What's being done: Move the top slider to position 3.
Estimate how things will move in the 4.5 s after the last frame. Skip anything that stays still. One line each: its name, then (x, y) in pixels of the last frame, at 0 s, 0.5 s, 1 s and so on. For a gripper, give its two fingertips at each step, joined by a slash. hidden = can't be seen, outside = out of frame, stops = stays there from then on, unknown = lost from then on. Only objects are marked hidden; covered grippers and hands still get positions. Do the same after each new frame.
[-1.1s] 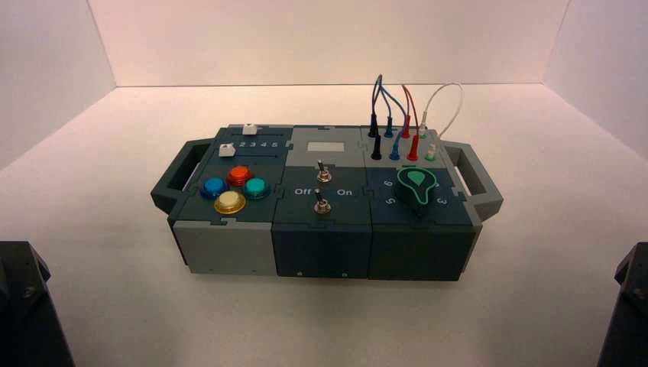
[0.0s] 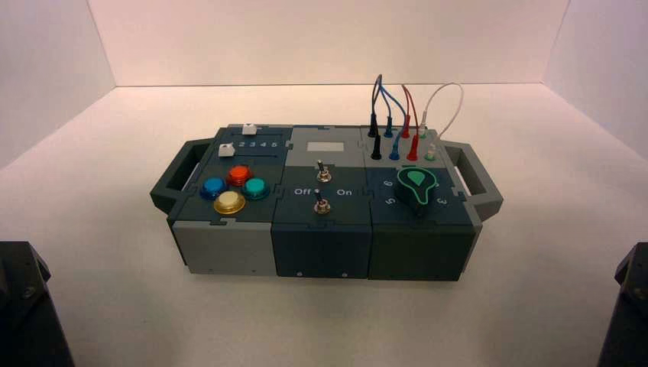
robot's left gripper: outside (148, 11)/(148, 11) (205, 59)/(206, 59) (222, 98)/(222, 98) (239, 113)/(239, 113) (242, 124)/(242, 124) (246, 125)/(246, 125) (250, 125)/(250, 125) stops
robot's right gripper: outside (418, 1)/(418, 1) (378, 42)/(378, 42) (371, 50)/(371, 50) stops

